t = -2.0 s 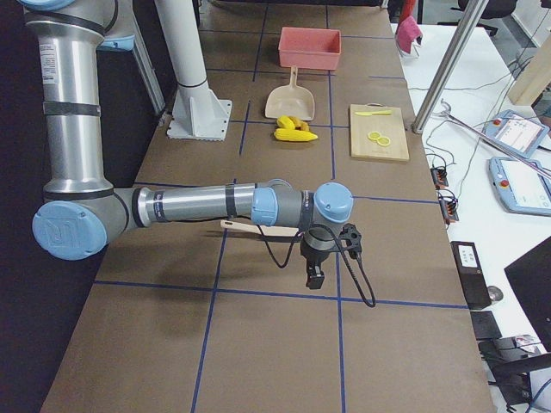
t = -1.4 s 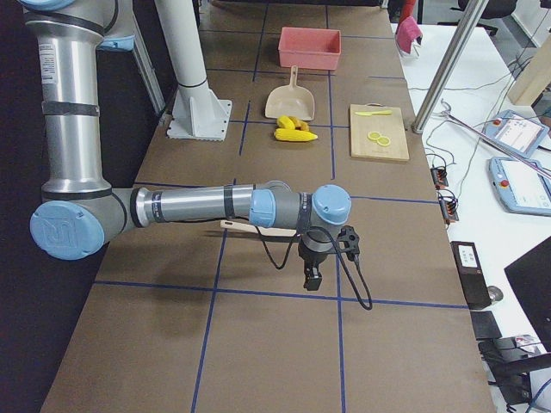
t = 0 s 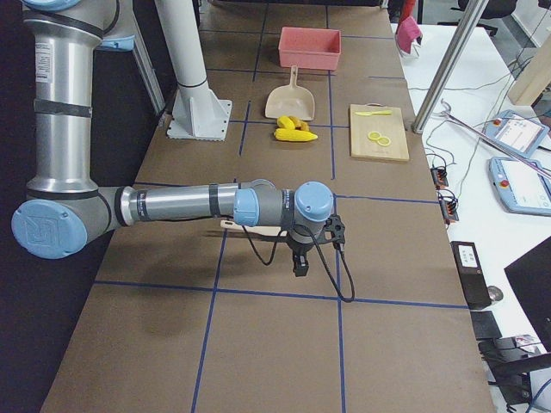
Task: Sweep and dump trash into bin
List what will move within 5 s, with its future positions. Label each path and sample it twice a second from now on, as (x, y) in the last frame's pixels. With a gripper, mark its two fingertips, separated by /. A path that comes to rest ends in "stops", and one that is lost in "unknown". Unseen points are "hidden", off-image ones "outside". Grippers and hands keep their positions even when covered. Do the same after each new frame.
beige hand brush with black bristles: (263, 231) (263, 231) (263, 231) (263, 231) (264, 230) (264, 229) (265, 226) (273, 201) (279, 178) (280, 167) (281, 156)
robot's left gripper: outside/(307, 5) (317, 14)/(309, 18) (322, 42)/(311, 45) (322, 56)/(309, 59) (319, 61)/(307, 64) (319, 61)/(306, 64) (319, 62)/(306, 66) (319, 66)/(305, 69) (311, 73)/(295, 74) (309, 79)/(292, 79) (306, 82)/(289, 82)
robot's right gripper: (292, 242)/(297, 271) (281, 222)/(283, 249) (266, 214)/(265, 239) (257, 213)/(254, 237) (253, 214)/(249, 237) (250, 218)/(247, 237) (249, 223)/(248, 229) (256, 199)/(256, 205) (266, 173)/(267, 179) (268, 155)/(269, 161) (267, 151)/(267, 156)

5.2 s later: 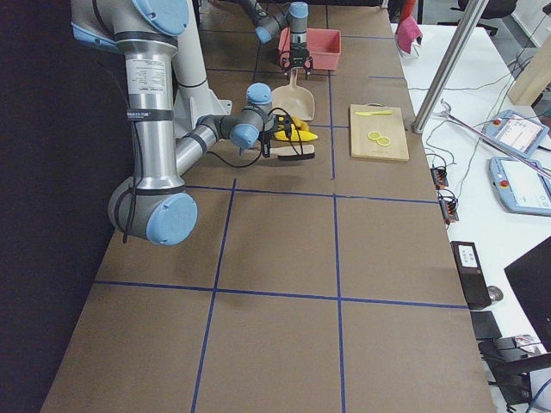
beige hand brush with black bristles: (282, 152) (279, 151) (277, 149) (275, 147) (275, 142) (275, 142) (275, 141) (277, 139) (279, 137) (281, 133) (284, 128)
yellow corn cob: (295, 135) (295, 135) (295, 135) (295, 135) (295, 135) (295, 135) (296, 135) (297, 133) (298, 132) (296, 127) (294, 119)
orange-brown ginger piece: (300, 125) (300, 125) (300, 125) (300, 125) (300, 125) (301, 125) (302, 125) (302, 124) (303, 124) (302, 119) (300, 112)
robot's right gripper: (267, 150)/(267, 155) (264, 150)/(264, 155) (261, 148)/(262, 153) (263, 143)/(263, 148) (262, 141)/(262, 146) (262, 140)/(262, 145) (262, 141)/(262, 145) (263, 142)/(263, 146) (266, 138)/(266, 142) (270, 134)/(270, 138) (271, 128)/(271, 133)

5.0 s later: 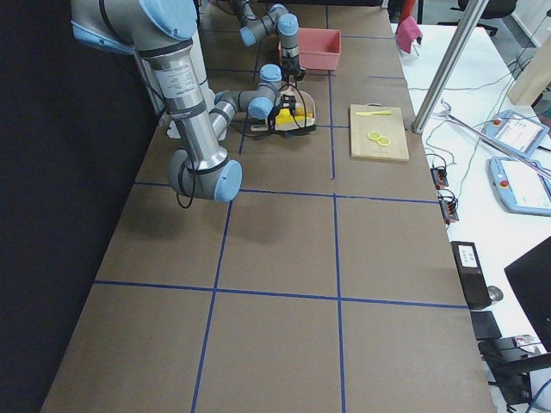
beige hand brush with black bristles: (284, 128) (283, 122) (284, 121) (284, 120) (285, 120) (289, 128) (295, 143) (295, 157) (294, 170) (293, 177) (292, 179)
beige dustpan: (291, 106) (291, 107) (291, 107) (292, 108) (295, 109) (301, 106) (309, 96) (318, 63) (326, 30) (331, 12) (331, 9)
yellow corn cob: (294, 119) (292, 113) (292, 111) (292, 109) (293, 110) (300, 109) (311, 102) (318, 69) (326, 35) (330, 17) (328, 19)
yellow toy potato: (283, 114) (283, 107) (283, 106) (283, 105) (284, 106) (290, 105) (299, 98) (307, 65) (315, 33) (319, 15) (319, 12)
orange-brown ginger piece: (300, 112) (299, 107) (299, 106) (300, 105) (300, 104) (305, 103) (314, 96) (321, 63) (329, 29) (332, 11) (331, 9)
robot's left gripper: (297, 88)/(290, 88) (296, 89)/(290, 89) (296, 90)/(290, 91) (297, 92)/(291, 92) (297, 94)/(291, 95) (295, 96)/(288, 97) (302, 86)/(295, 87) (312, 54)/(306, 56) (317, 23)/(312, 25) (319, 3)/(314, 5) outside
robot's right gripper: (271, 128)/(271, 132) (271, 122)/(271, 126) (272, 118)/(272, 123) (271, 119)/(271, 124) (270, 120)/(270, 125) (276, 124)/(276, 129) (279, 144)/(278, 150) (276, 170)/(276, 175) (276, 175)/(276, 180) (276, 178)/(276, 183) (275, 180)/(275, 185)

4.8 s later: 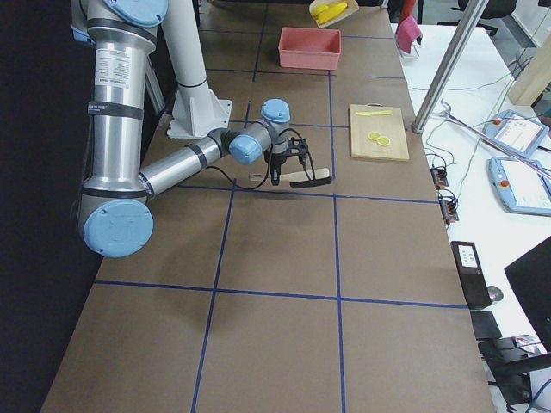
beige dustpan: (332, 9) (329, 9) (327, 12) (329, 21) (330, 29) (327, 42) (311, 67) (294, 92) (296, 95) (297, 98) (298, 100)
yellow corn cob: (331, 13) (325, 25) (319, 35) (317, 41) (314, 48) (312, 52) stops
yellow toy potato: (320, 10) (317, 14) (313, 21) (308, 31) (303, 42) (300, 50) stops
orange-brown ginger piece: (332, 7) (330, 11) (328, 15) hidden hidden hidden hidden (319, 50) stops
robot's left gripper: outside/(318, 1) outside outside outside outside (328, 36)/(322, 37) (307, 69)/(300, 70) (296, 78)/(290, 78) (300, 82)/(294, 82) (302, 83)/(296, 83) (311, 77)/(296, 78)

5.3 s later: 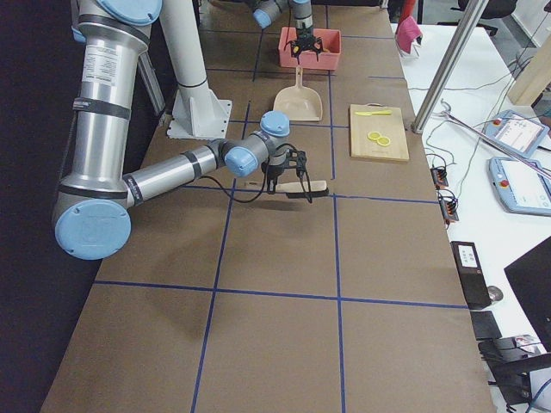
beige hand brush with black bristles: (289, 188) (285, 205) (280, 222) (277, 236) (279, 237) stops
robot's left gripper: (318, 63)/(301, 66) (327, 39)/(311, 46) (328, 32)/(314, 40) (328, 32)/(313, 40) (328, 32)/(313, 40) (329, 30)/(314, 38) (334, 15)/(322, 22) outside/(327, 5) outside stops
robot's right gripper: (272, 187)/(272, 193) (256, 213)/(255, 219) (254, 231)/(254, 238) (261, 235)/(261, 241) (265, 236)/(265, 244) (272, 218)/(270, 239) (279, 220)/(276, 246) (281, 238)/(279, 266) (284, 238)/(284, 266) stops

